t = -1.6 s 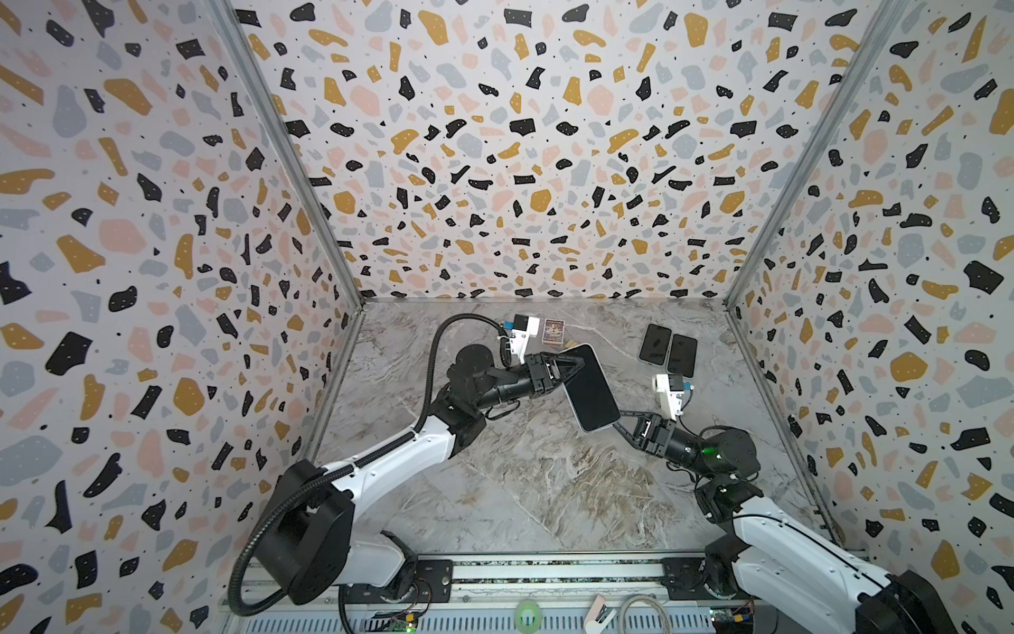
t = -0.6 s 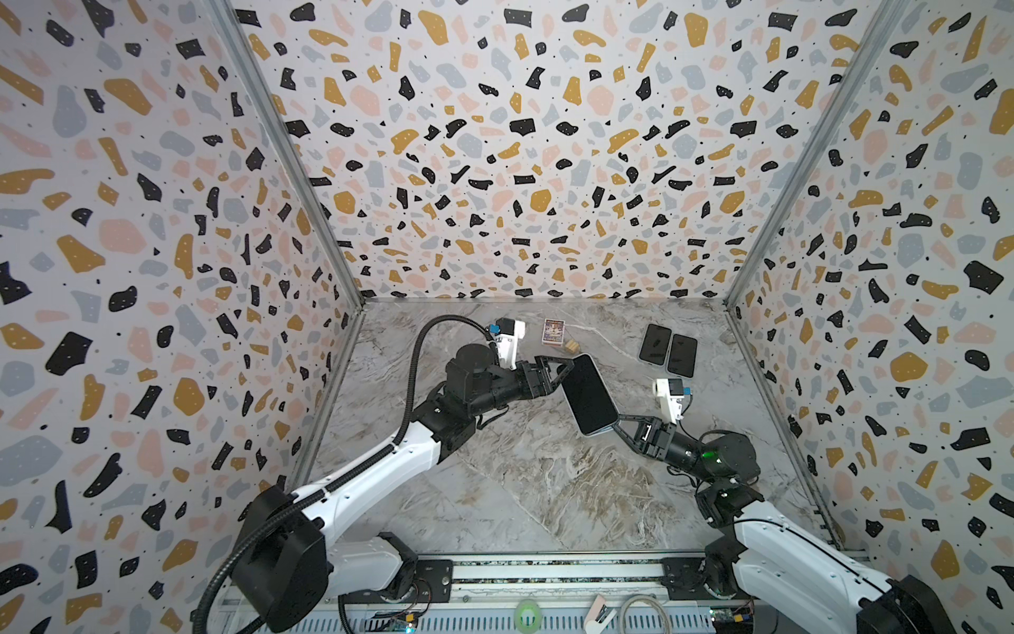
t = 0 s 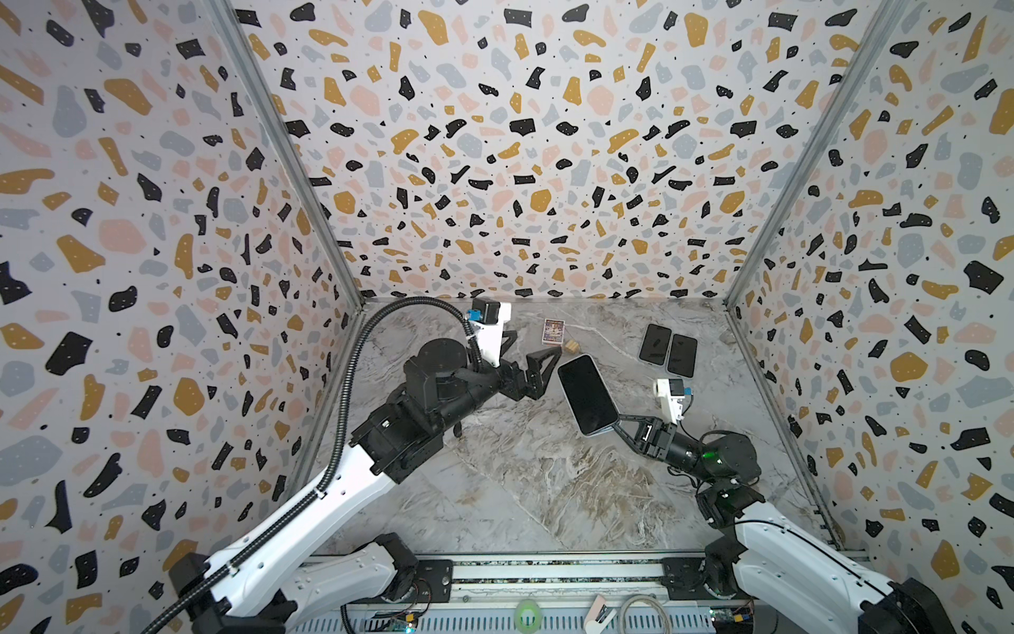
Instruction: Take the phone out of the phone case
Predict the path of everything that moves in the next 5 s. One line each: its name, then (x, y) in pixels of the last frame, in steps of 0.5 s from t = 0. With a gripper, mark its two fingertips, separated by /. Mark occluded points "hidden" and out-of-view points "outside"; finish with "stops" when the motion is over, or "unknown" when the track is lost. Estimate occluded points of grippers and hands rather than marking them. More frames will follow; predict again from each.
robot's left gripper: (518, 334)/(560, 351) (557, 372)/(602, 416) (586, 401)/(614, 449) (588, 403)/(612, 447) (588, 401)/(610, 443) (587, 396)/(608, 433) (588, 391)/(607, 425) (589, 387)/(605, 418) (594, 391)/(604, 414) (596, 394)/(603, 411) (598, 395)/(603, 406)

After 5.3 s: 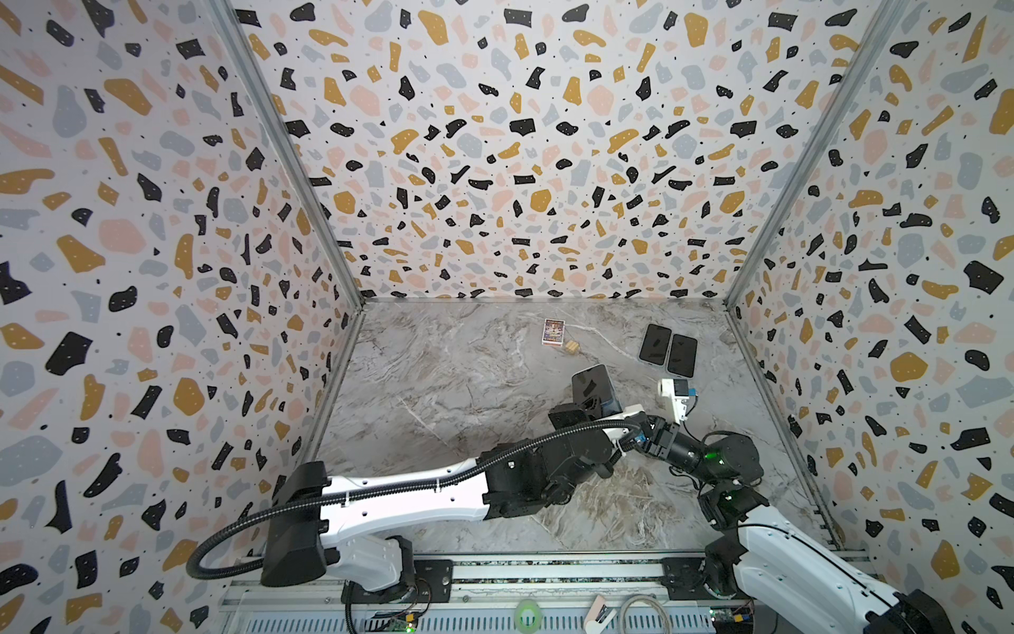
black smartphone: (594, 399) (589, 398) (580, 398) (572, 403) (555, 432) (547, 460) (548, 482) stops
light blue phone case: (597, 399) (595, 398) (591, 395) (593, 391) (596, 398) (596, 414) (591, 444) (586, 469) (583, 475) stops
robot's left gripper: (596, 396)/(598, 400) (592, 395)/(594, 399) (583, 395)/(586, 399) (577, 402)/(580, 406) (554, 436)/(556, 440) (551, 471)/(553, 475) (552, 489)/(553, 493) (551, 497)/(551, 501) (554, 498)/(555, 503) (553, 499)/(554, 512) (552, 490)/(555, 518)
robot's right gripper: (611, 416)/(610, 416) (610, 417)/(609, 418) (611, 418)/(611, 419) (611, 417)/(610, 418) (612, 419)/(613, 421) (610, 429)/(611, 431) (607, 463)/(608, 465) (601, 485)/(602, 487) (599, 493)/(601, 496) stops

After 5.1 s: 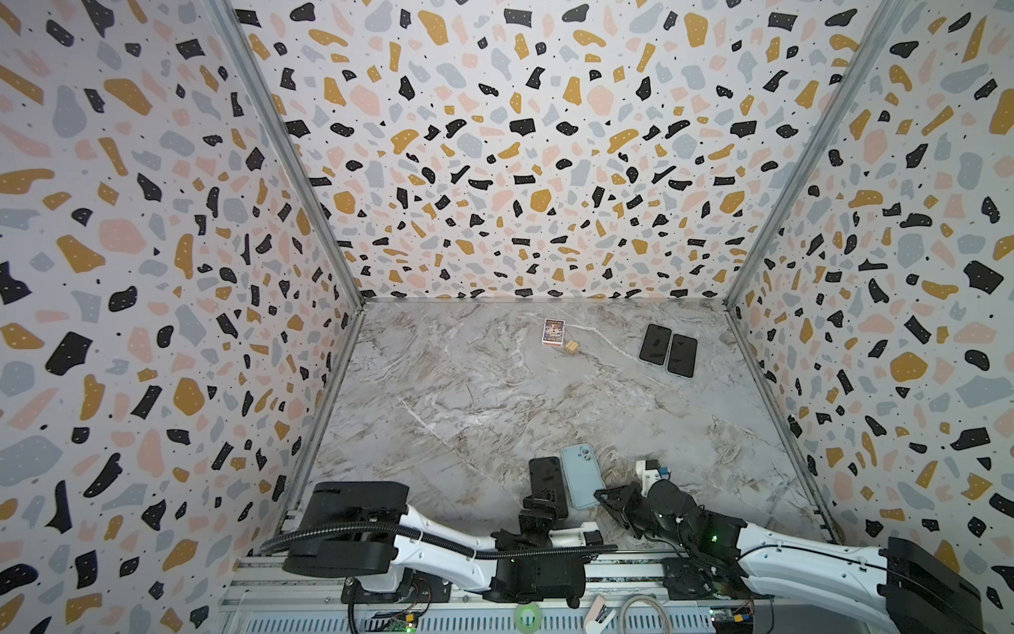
black smartphone: (548, 488) (548, 487) (544, 487) (509, 490) (472, 499) stops
light blue phone case: (583, 477) (580, 480) (575, 483) (541, 487) (507, 496) stops
robot's left gripper: (551, 488)/(555, 519) (545, 478)/(557, 519) (493, 425)/(542, 449) (469, 419)/(521, 427) (458, 417)/(510, 421) (443, 420)/(493, 417) (423, 442)/(469, 431) (432, 476)/(473, 460) (448, 490)/(486, 475) (459, 487)/(497, 474) (463, 484)/(500, 472)
robot's right gripper: (597, 494)/(598, 497) (594, 499)/(596, 502) (592, 507)/(594, 510) (554, 509)/(557, 512) (517, 522)/(519, 525) (509, 500)/(524, 528) (518, 509)/(544, 528) (516, 505)/(543, 506) (512, 513)/(537, 511) stops

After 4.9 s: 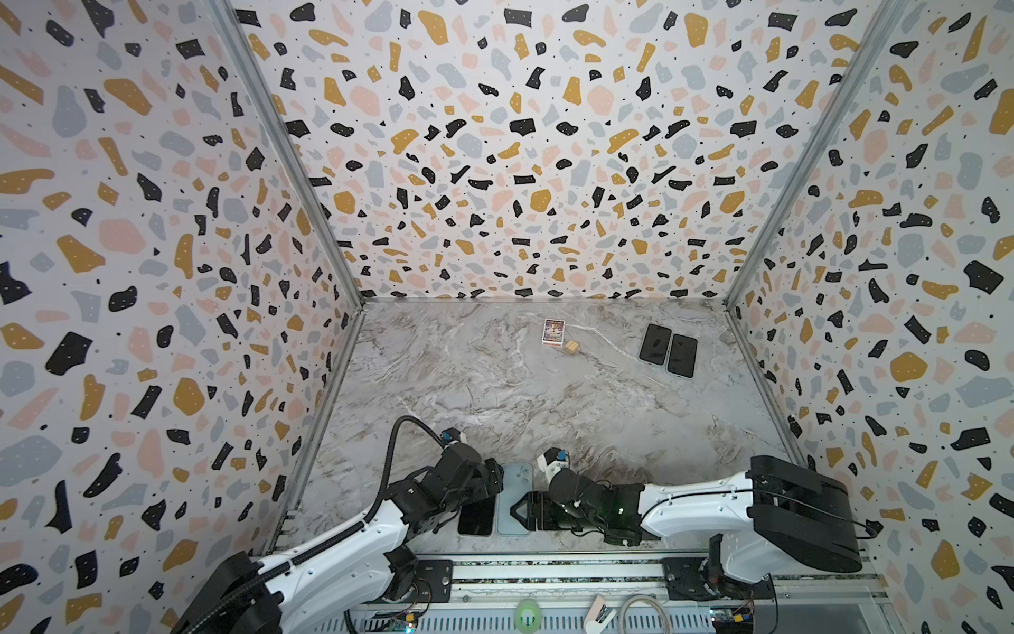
robot's left gripper: (464, 485)/(501, 472) (451, 454)/(489, 439) (433, 441)/(473, 423) (429, 438)/(470, 420) (421, 381)/(467, 374) (456, 363)/(502, 370) (442, 370)/(490, 379) (429, 372)/(480, 380) (424, 373)/(476, 380) stops
robot's right gripper: (512, 510)/(535, 511) (513, 513)/(536, 514) (507, 511)/(531, 511) (506, 502)/(534, 502) (569, 421)/(605, 426) (650, 361)/(691, 374) (666, 365)/(702, 374) (663, 368)/(695, 375) (664, 371)/(694, 377) (665, 370)/(695, 376) (666, 362)/(694, 369)

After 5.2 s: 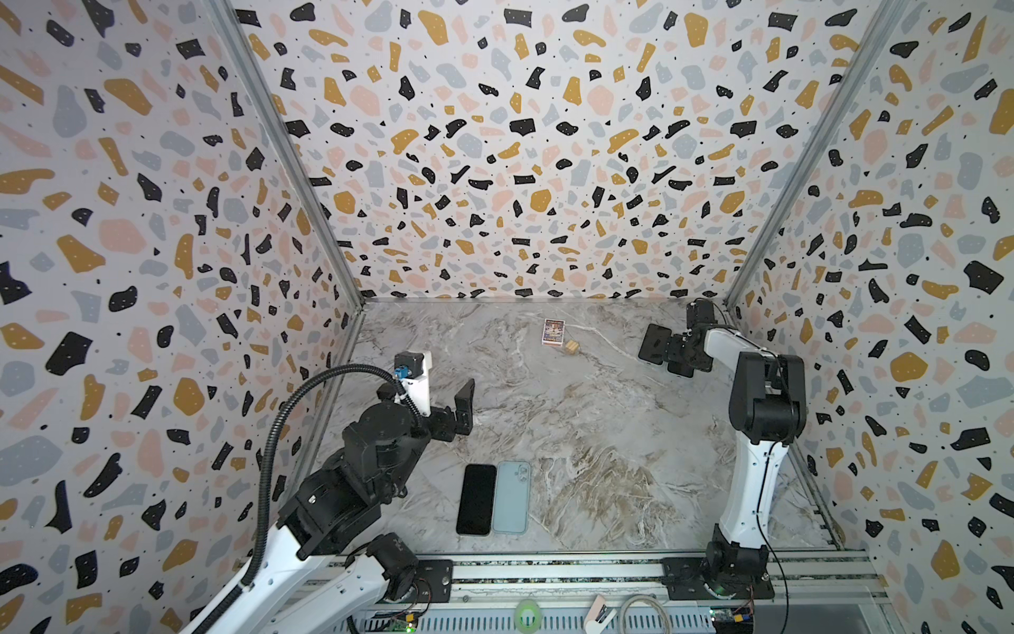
black smartphone in pale case: (683, 355) (683, 355) (683, 355) (683, 359) (684, 366) (679, 373) (660, 375) (639, 377) (616, 380) (597, 388) (586, 395)
robot's left gripper: (421, 373)/(473, 382) (421, 372)/(473, 380) (422, 374)/(474, 381) (437, 376)/(486, 382) (460, 378)/(506, 380) (485, 381)/(526, 379) (514, 386)/(545, 375) (541, 391)/(565, 376) (552, 388)/(572, 372) (558, 389)/(575, 372) (560, 389)/(574, 373)
robot's right gripper: (668, 356)/(695, 363) (669, 352)/(695, 359) (668, 353)/(694, 360) (669, 353)/(695, 360) (670, 362)/(697, 369) (667, 370)/(694, 377) (646, 374)/(674, 378) (623, 378)/(651, 378) (598, 385)/(624, 380) (581, 392)/(606, 385) (569, 400)/(594, 391)

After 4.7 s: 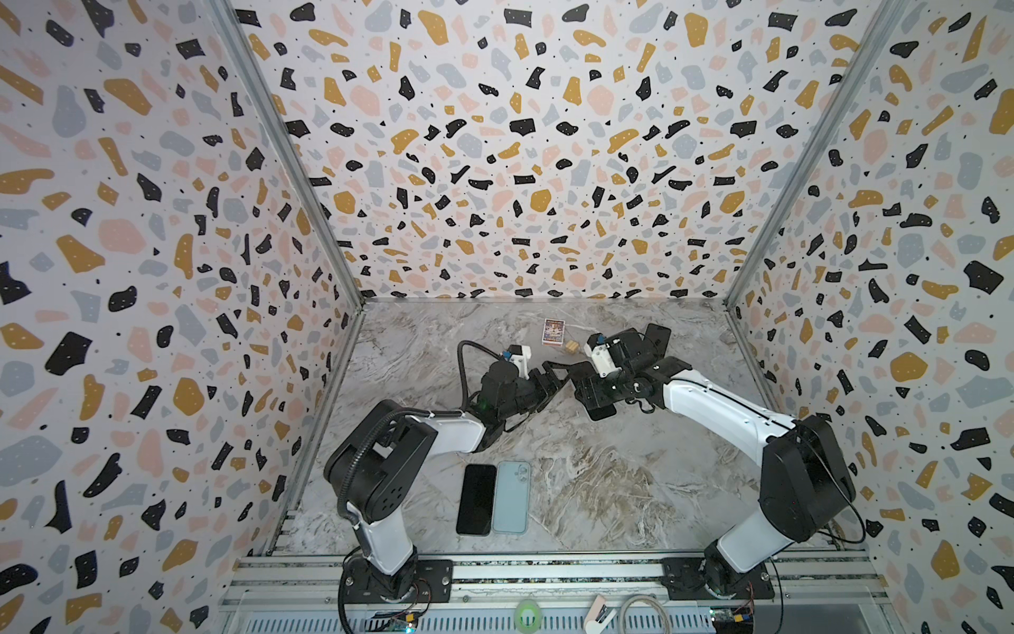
black smartphone in pale case: (591, 391) (583, 398) (581, 399) (581, 399) (576, 385) (562, 361) (542, 348) (530, 348) stops
robot's left gripper: (559, 388)/(575, 371) (562, 387)/(574, 373) (565, 384)/(572, 374) (565, 382)/(568, 379) (566, 376)/(567, 374) (539, 335)/(540, 334) (505, 321)/(506, 320) (502, 333)/(501, 331) (495, 335)/(494, 334) stops
robot's right gripper: (575, 396)/(600, 388) (567, 405)/(592, 395) (566, 407)/(590, 397) (566, 405)/(590, 395) (567, 401)/(591, 391) (593, 379)/(613, 369) (570, 413)/(573, 398) (557, 417)/(557, 402) (553, 412)/(553, 398) (545, 405)/(545, 394) (543, 400)/(543, 393)

